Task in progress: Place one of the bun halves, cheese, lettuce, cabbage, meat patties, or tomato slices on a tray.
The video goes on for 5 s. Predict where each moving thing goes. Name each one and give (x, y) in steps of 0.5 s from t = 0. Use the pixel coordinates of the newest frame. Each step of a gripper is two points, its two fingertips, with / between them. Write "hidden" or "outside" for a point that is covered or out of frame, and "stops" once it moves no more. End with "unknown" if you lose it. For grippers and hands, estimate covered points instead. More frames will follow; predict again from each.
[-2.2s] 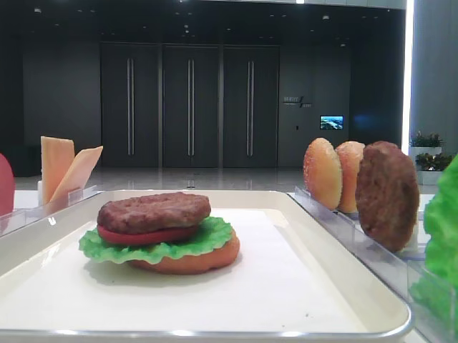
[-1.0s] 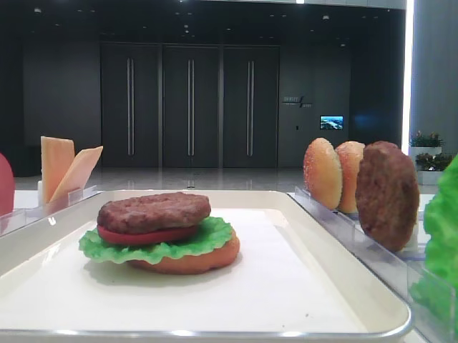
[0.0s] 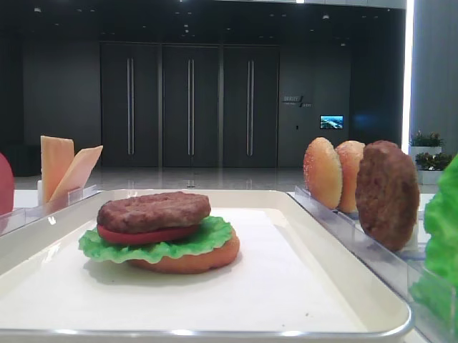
orange cheese slice: (74, 179) (74, 179) (74, 179) (74, 179) (74, 179) (84, 149) (76, 92) (15, 78) (104, 75) (158, 81) (154, 116)
black robot gripper: outside (0, 100)/(43, 99) (30, 100)/(78, 99) (68, 116)/(121, 115) (75, 152)/(109, 153) (85, 135)/(90, 137) (75, 74)/(80, 75) outside (157, 55)/(164, 49) (147, 63)/(155, 57) (142, 96)/(150, 90)

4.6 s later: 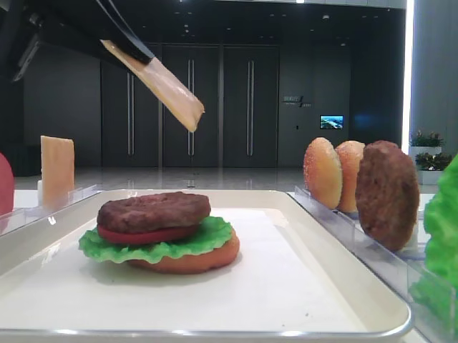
orange cheese slice: (155, 84) (153, 124) (152, 160) (146, 179) (137, 197) (133, 204) stops
black robot gripper: (143, 66)/(151, 59) (142, 103)/(150, 98) (140, 138)/(148, 134) (122, 152)/(135, 145) (66, 146)/(103, 114) outside outside outside outside outside outside

